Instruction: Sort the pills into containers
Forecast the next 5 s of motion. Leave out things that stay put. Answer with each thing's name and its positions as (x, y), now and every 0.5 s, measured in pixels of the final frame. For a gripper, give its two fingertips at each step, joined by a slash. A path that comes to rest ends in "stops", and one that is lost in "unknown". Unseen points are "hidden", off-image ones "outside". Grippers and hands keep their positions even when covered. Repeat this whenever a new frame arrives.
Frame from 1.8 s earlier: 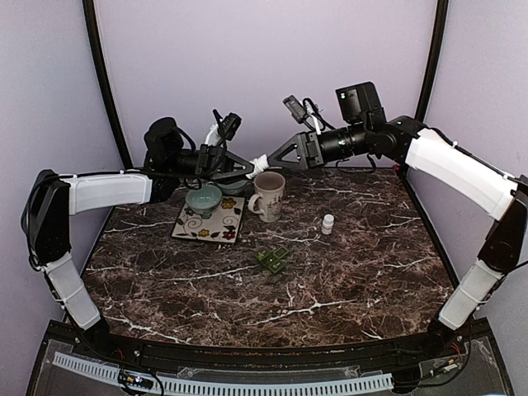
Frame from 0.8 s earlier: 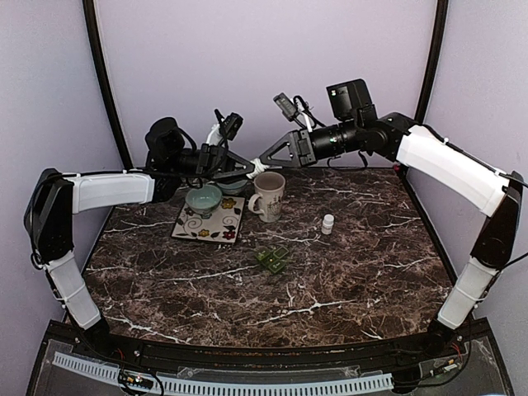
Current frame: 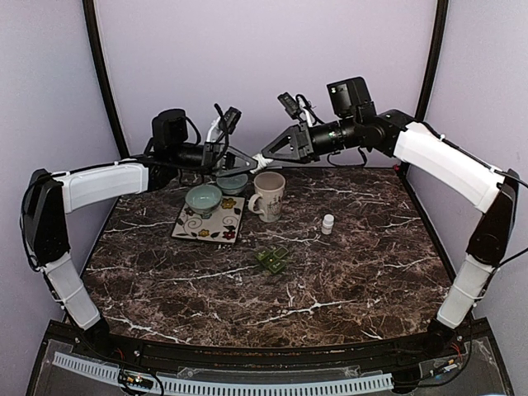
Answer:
small white pill bottle: (260, 162) (263, 163) (264, 167) (266, 164) (260, 158) (251, 154) (266, 169) (267, 169) (265, 166) stops
robot's left gripper: (260, 167)/(257, 166) (264, 163)/(269, 169) (262, 165)/(269, 174) (259, 162)/(267, 172) (256, 158)/(265, 168) (246, 149)/(252, 156) (265, 172)/(266, 174) (267, 174)/(265, 174) (265, 171)/(263, 170) stops
robot's right gripper: (262, 156)/(265, 157) (266, 153)/(269, 156) (265, 159)/(269, 163) (263, 156)/(268, 161) (256, 148)/(265, 156) (269, 140)/(279, 147) (278, 148)/(287, 152) (278, 150)/(287, 153) (271, 161)/(280, 163) (269, 161)/(276, 163) (266, 160)/(270, 161)

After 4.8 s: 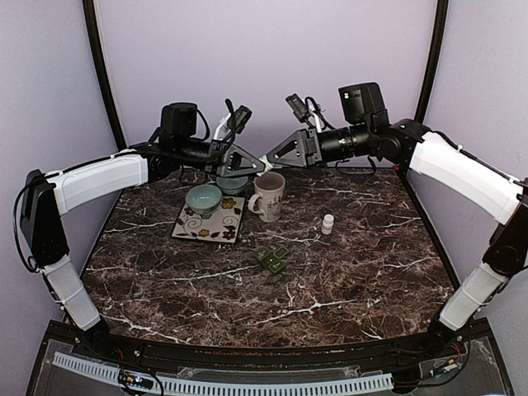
small white pill bottle: (264, 166) (264, 166) (262, 160) (263, 163) (260, 158) (252, 153) (246, 151) (258, 160) (263, 166) stops
robot's left gripper: (265, 170)/(262, 169) (265, 171)/(262, 171) (261, 162)/(263, 165) (261, 162)/(268, 171) (261, 152)/(269, 161) (255, 151)/(264, 161) (245, 152)/(251, 160) (264, 177)/(265, 180) (261, 170)/(260, 170) stops
robot's right gripper: (268, 159)/(273, 160) (266, 160)/(269, 162) (262, 152)/(265, 155) (264, 157)/(268, 160) (266, 149)/(270, 153) (259, 146)/(269, 156) (271, 134)/(281, 144) (272, 142)/(282, 149) (268, 156)/(278, 161) (265, 157)/(273, 161) (263, 160)/(269, 162)

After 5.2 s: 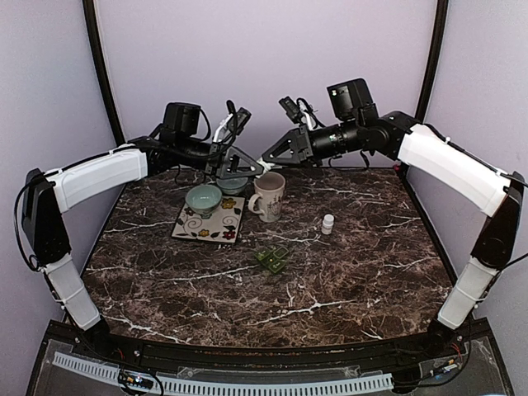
small white pill bottle: (262, 167) (262, 167) (262, 167) (261, 171) (283, 178) (320, 194) (341, 215) (345, 221) (344, 224) stops
robot's left gripper: (263, 172)/(262, 172) (264, 171)/(265, 173) (257, 167)/(264, 175) (250, 152)/(266, 170) (232, 155)/(251, 174) (225, 168)/(245, 183) (224, 183)/(246, 197) (224, 188)/(247, 202) (226, 190)/(248, 204) stops
robot's right gripper: (264, 159)/(267, 161) (263, 160)/(267, 162) (260, 161)/(265, 164) (259, 163)/(263, 166) (271, 166)/(277, 168) (319, 187)/(326, 187) (342, 209)/(349, 209) (344, 215)/(351, 215) (343, 219)/(349, 219) stops

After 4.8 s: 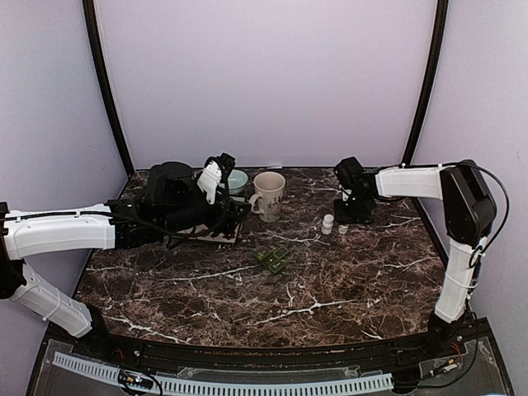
robot's left gripper: (228, 193)/(250, 207) (227, 192)/(250, 206) (228, 194)/(251, 208) (235, 215)/(254, 228) (243, 240)/(259, 252) (247, 252)/(263, 263) (252, 250)/(268, 260) (253, 252)/(269, 261) (245, 240)/(261, 248) (245, 243)/(261, 251) (248, 244)/(263, 252)
robot's right gripper: (340, 220)/(350, 220) (340, 220)/(351, 220) (341, 199)/(355, 199) (315, 192)/(330, 192) (294, 222)/(307, 222) (284, 247)/(296, 247) (279, 256)/(290, 256) (279, 260)/(290, 260) (277, 261)/(287, 260) stops

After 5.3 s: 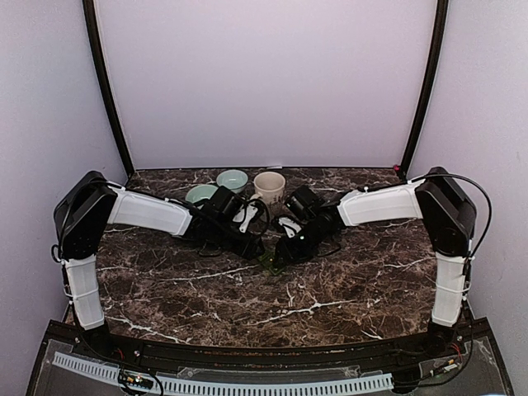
robot's left gripper: (248, 245)/(264, 253) (249, 246)/(264, 253) (249, 247)/(264, 254) (250, 247)/(264, 254) (251, 246)/(266, 253) (253, 242)/(267, 249) (251, 241)/(266, 248) (247, 222)/(264, 230) (246, 255)/(260, 263) (251, 263)/(259, 268) (256, 269)/(258, 269)
robot's right gripper: (275, 266)/(285, 264) (272, 269)/(282, 267) (271, 271)/(279, 269) (271, 270)/(279, 270) (271, 268)/(282, 267) (275, 263)/(287, 263) (279, 262)/(292, 261) (284, 255)/(298, 254) (289, 248)/(301, 251) (286, 246)/(297, 250) (291, 246)/(294, 247)

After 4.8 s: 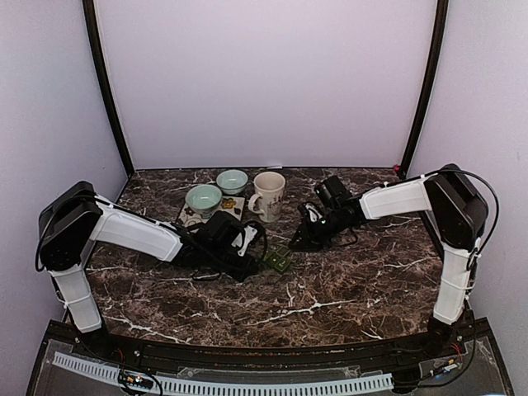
robot's left gripper: (255, 268)/(257, 270) (260, 271)/(261, 272) (264, 271)/(264, 272) (267, 269)/(268, 270) (266, 269)/(267, 269) (266, 268)/(266, 269) stops
robot's right gripper: (290, 246)/(295, 248) (294, 245)/(294, 245) (293, 249)/(293, 249) (289, 249)/(289, 249) (286, 249)/(286, 249) (285, 252)/(287, 254) (283, 249)/(287, 253) (280, 246)/(285, 251) (280, 247)/(282, 249) (284, 245)/(285, 246) (282, 243)/(284, 244)

